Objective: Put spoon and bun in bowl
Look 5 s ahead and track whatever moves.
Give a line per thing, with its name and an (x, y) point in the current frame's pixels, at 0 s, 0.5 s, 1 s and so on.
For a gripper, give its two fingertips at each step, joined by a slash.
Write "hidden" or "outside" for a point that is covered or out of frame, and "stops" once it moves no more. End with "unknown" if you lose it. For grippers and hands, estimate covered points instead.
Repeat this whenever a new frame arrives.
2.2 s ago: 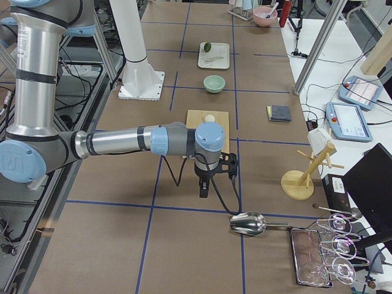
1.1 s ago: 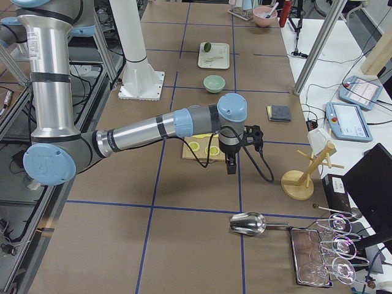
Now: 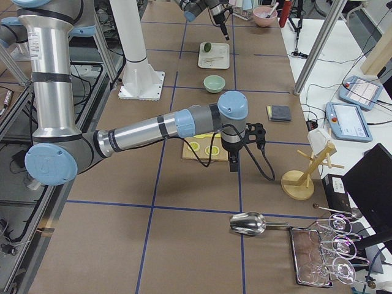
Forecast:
white spoon: (213, 59) (213, 59) (213, 59) (213, 59) (213, 59) (213, 60) (215, 61) (214, 66) (214, 72) (217, 78) (218, 81)
robot's left gripper: (224, 38)/(225, 42) (218, 46)/(220, 51) (218, 50)/(220, 55) (216, 56)/(217, 60) (216, 57)/(216, 59) (217, 56)/(217, 57) (220, 59)/(220, 60) (219, 65)/(220, 66) (217, 72)/(218, 73) (217, 76)/(218, 77) (216, 73)/(220, 77)

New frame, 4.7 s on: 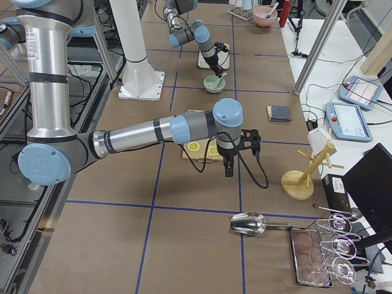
round white bun: hidden hidden hidden (209, 119) (209, 119) (209, 119) (209, 119) (211, 118) (212, 116) (213, 110) (214, 97)
robot's left gripper: (217, 76)/(219, 77) (214, 67)/(219, 73) (220, 46)/(219, 54) (231, 22)/(227, 31) (240, 3)/(235, 11) outside outside stops
robot's right gripper: (228, 153)/(229, 174) (229, 149)/(231, 169) (231, 129)/(234, 148) (227, 107)/(229, 122) (219, 100)/(219, 113) (212, 101)/(213, 113) (206, 107)/(207, 118) (206, 113)/(207, 122) (208, 116)/(209, 121) (215, 107)/(215, 108) (216, 86)/(216, 87)

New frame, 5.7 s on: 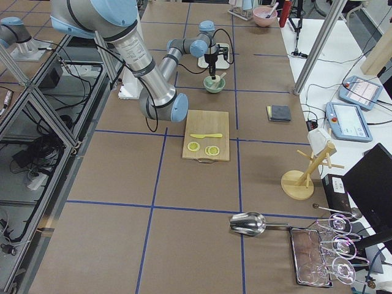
robot's right gripper: (214, 78)/(213, 80) (215, 74)/(214, 81) (217, 73)/(216, 81) (231, 79)/(232, 89) (246, 116)/(253, 128) (230, 163)/(235, 180) (218, 177)/(220, 196) (215, 182)/(217, 202) (210, 188)/(213, 209) (210, 189)/(212, 210) (212, 186)/(214, 207)

